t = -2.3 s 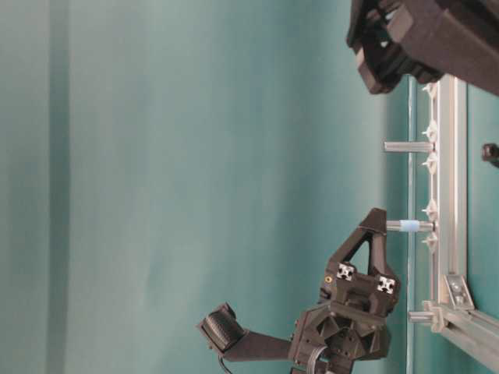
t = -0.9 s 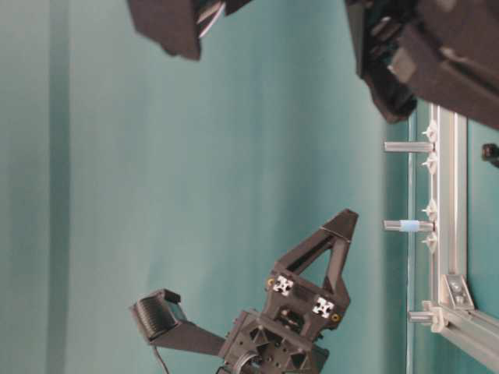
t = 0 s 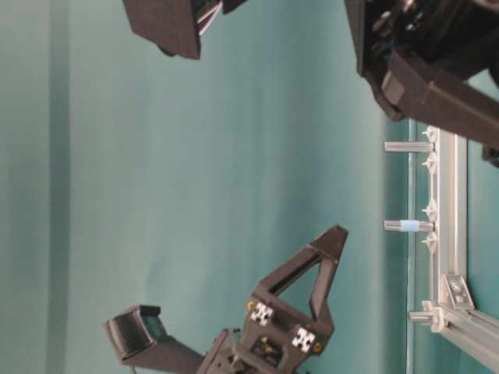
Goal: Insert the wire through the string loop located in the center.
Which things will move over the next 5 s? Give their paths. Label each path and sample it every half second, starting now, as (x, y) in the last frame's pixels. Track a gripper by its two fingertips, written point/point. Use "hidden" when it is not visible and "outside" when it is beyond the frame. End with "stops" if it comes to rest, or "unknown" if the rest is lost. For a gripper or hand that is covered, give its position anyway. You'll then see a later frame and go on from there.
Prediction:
left gripper: (342, 228)/(342, 231) (342, 247)/(343, 250) (342, 267)/(344, 270) (342, 286)/(345, 290) (343, 286)/(346, 290) stops

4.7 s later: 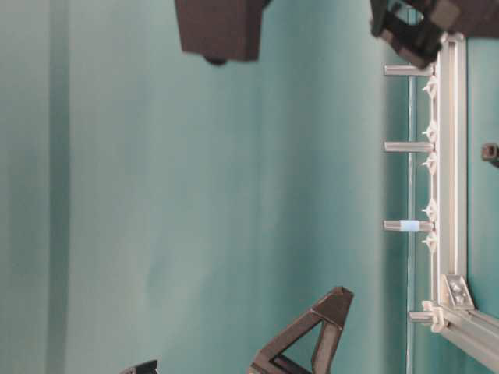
left gripper: (345, 288)/(349, 292) (345, 288)/(349, 292) (345, 288)/(349, 292) (345, 288)/(349, 292) (345, 288)/(349, 292) (346, 290)/(351, 294) (350, 293)/(359, 299) (365, 304)/(378, 312) (404, 332)/(421, 347) (426, 331)/(446, 350) (426, 277)/(447, 297)

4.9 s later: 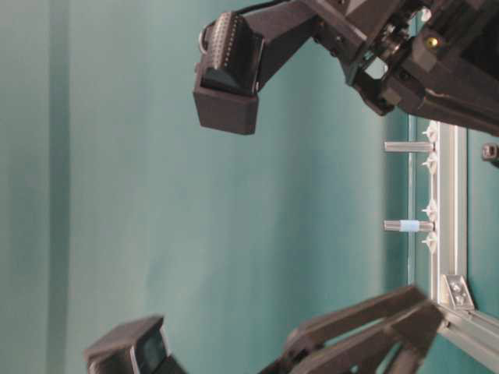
left gripper: (418, 289)/(439, 310) (454, 238)/(472, 251) (482, 198)/(497, 205) outside outside outside outside outside outside outside outside

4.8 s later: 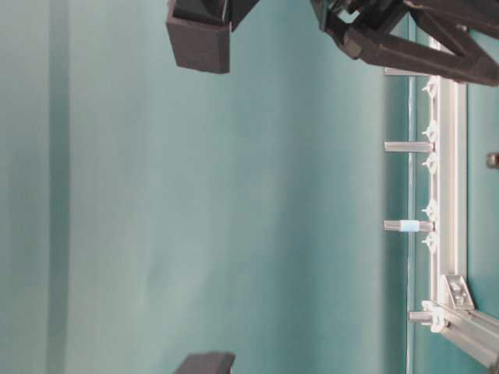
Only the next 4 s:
right gripper: (497, 78)/(497, 35) (497, 78)/(497, 35) (497, 78)/(497, 35) (497, 78)/(497, 35) (497, 78)/(497, 35) (491, 79)/(497, 39) (480, 80)/(497, 46) (440, 57)/(456, 30) (394, 27)/(402, 8)

